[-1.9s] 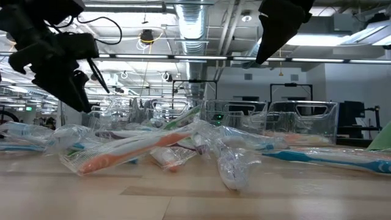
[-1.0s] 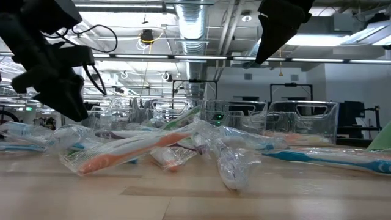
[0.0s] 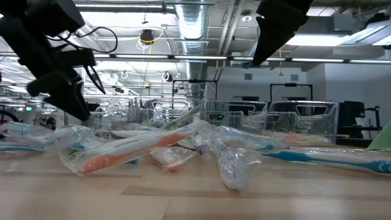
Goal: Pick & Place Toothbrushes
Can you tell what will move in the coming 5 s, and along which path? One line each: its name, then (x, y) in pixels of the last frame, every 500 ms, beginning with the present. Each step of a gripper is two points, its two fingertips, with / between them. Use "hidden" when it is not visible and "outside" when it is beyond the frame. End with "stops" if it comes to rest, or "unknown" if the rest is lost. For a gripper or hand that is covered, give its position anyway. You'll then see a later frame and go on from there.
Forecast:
wrapped purple toothbrush: hidden hidden hidden hidden (66, 129) (78, 97) (100, 78) (113, 85) (111, 97) (110, 99) (109, 125)
robot's left gripper: (89, 116)/(86, 119) (79, 129)/(73, 134) (69, 142)/(63, 149) (62, 148)/(62, 148) (60, 135)/(60, 135) (72, 94)/(72, 94) (103, 68)/(103, 68) (113, 85)/(113, 85) (105, 98)/(105, 98) (103, 99)/(105, 99) (103, 99)/(108, 100)

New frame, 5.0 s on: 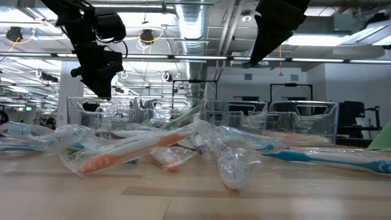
wrapped orange toothbrush: (338, 152) (338, 152) (338, 152) (338, 152) (338, 151) (336, 150) (337, 150) (340, 129) (347, 90) (332, 50) (303, 47)
robot's left gripper: (103, 99)/(108, 100) (109, 91)/(112, 91) (114, 69)/(113, 66) (112, 62)/(110, 58) (112, 67)/(110, 64) (109, 82)/(106, 79) (110, 81)/(107, 78) (110, 80)/(108, 78) (110, 80)/(108, 77) (108, 86)/(106, 84) (115, 84)/(112, 81)
robot's right gripper: (251, 63)/(255, 58) (298, 79)/(297, 78) (326, 80)/(322, 80) (346, 137)/(340, 132) (336, 160)/(332, 157) (322, 166)/(322, 163) (320, 164)/(320, 164) (329, 141)/(329, 141) (337, 95)/(336, 95) (316, 54)/(316, 54) (280, 42)/(281, 43)

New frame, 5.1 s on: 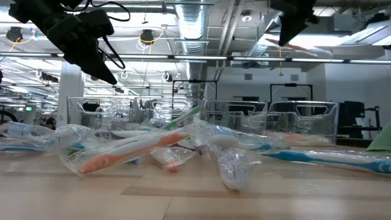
wrapped orange toothbrush: (297, 48) (291, 84) (293, 130) (295, 137) stops
wrapped green toothbrush: hidden hidden hidden hidden hidden hidden hidden hidden (263, 143) (268, 136) (246, 99)
wrapped orange toothbrush: (144, 147) (144, 147) (144, 147) (144, 147) (144, 147) (144, 147) (144, 147) (144, 147) (144, 147) (140, 148) (124, 151)
wrapped purple toothbrush: (225, 159) (225, 159) (225, 159) (225, 159) (225, 159) (225, 159) (225, 159) (226, 161) (228, 162) (231, 165) (243, 175)
wrapped blue toothbrush: (246, 142) (246, 142) (246, 142) (246, 142) (246, 142) (246, 142) (246, 142) (246, 142) (246, 142) (248, 143) (257, 147)
robot's left gripper: (115, 83)/(113, 81) (115, 83)/(113, 80) (116, 82)/(114, 80) (116, 82)/(114, 80) (117, 82)/(114, 79) (118, 81)/(115, 78) (119, 79)/(117, 76) (120, 78)/(118, 76) (120, 78)/(118, 75) (122, 81)/(120, 78) (132, 57)/(124, 52)
robot's right gripper: (279, 47)/(280, 47) (274, 80)/(275, 81) (275, 92)/(281, 94) (267, 77)/(269, 80) (276, 82)/(264, 85) (279, 135)/(264, 131) (274, 148)/(258, 140) (279, 161)/(264, 157) (265, 156)/(264, 156) (275, 148)/(274, 148) (236, 96)/(235, 97)

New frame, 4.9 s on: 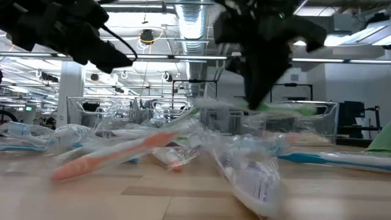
wrapped green toothbrush: (256, 107) (205, 66) (165, 34) (165, 35) (168, 38) (169, 41) (168, 45) (169, 44) (173, 46) (179, 49) (183, 75)
robot's left gripper: (132, 63)/(125, 58) (132, 43)/(125, 39) (138, 33)/(129, 27) (156, 30)/(147, 22) (156, 20)/(150, 14) (153, 19)/(153, 18) (153, 24)/(152, 24) (153, 23)/(152, 22) outside (177, 27)/(178, 27) (184, 67)/(184, 67)
robot's right gripper: (251, 109)/(250, 109) (173, 43)/(173, 43) (161, 33)/(161, 33) (161, 35)/(161, 35) (164, 40)/(164, 40) (165, 42)/(166, 43) (218, 34)/(218, 32) (288, 12)/(284, 14) outside (301, 23)/(309, 24) (297, 28)/(306, 29)

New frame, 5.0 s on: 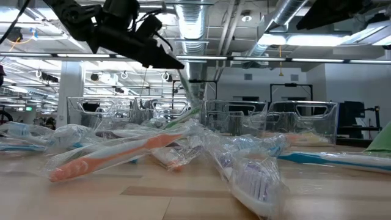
wrapped green toothbrush: (183, 75) (178, 78) (171, 86) (174, 95) (172, 107) (169, 116) (168, 126) hidden hidden hidden hidden
robot's left gripper: (184, 67)/(184, 67) (174, 59)/(174, 59) (171, 69)/(171, 69) (176, 87)/(177, 87) (176, 89)/(177, 92) (177, 85)/(179, 89) (178, 75)/(180, 78) (161, 48)/(160, 45) (147, 46)/(143, 42) stops
robot's right gripper: (297, 28)/(306, 29) (297, 28)/(306, 29) (297, 28)/(306, 29) (296, 30)/(305, 30) (295, 30)/(303, 31) (289, 34)/(299, 35) (279, 37)/(288, 36) (277, 46)/(280, 51) (314, 114)/(311, 122) (327, 133)/(318, 144) (330, 163)/(317, 167)

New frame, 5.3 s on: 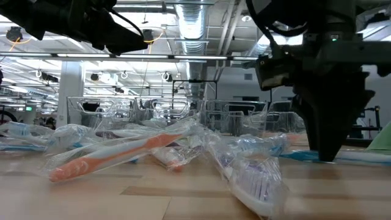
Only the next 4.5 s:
wrapped blue toothbrush: (324, 156) (327, 139) (321, 98) (284, 75) (262, 87) (239, 99) (234, 122) (234, 137) stops
wrapped blue toothbrush: (258, 148) (265, 144) (273, 146) (268, 157) stops
robot's left gripper: (147, 46)/(143, 41) (147, 47)/(143, 41) (146, 47)/(141, 41) (146, 47)/(141, 41) (146, 48)/(141, 42) (145, 51)/(140, 45) (144, 49)/(138, 43) (144, 49)/(138, 43) (142, 50)/(135, 43) (139, 47)/(131, 39)
robot's right gripper: (326, 172)/(320, 170) (327, 167)/(326, 167) (340, 88)/(340, 88) (270, 75)/(271, 75) (231, 83)/(231, 83) (229, 103)/(230, 103) (226, 106)/(232, 105) (241, 95)/(246, 94) (248, 60)/(251, 62) (275, 22)/(276, 22)

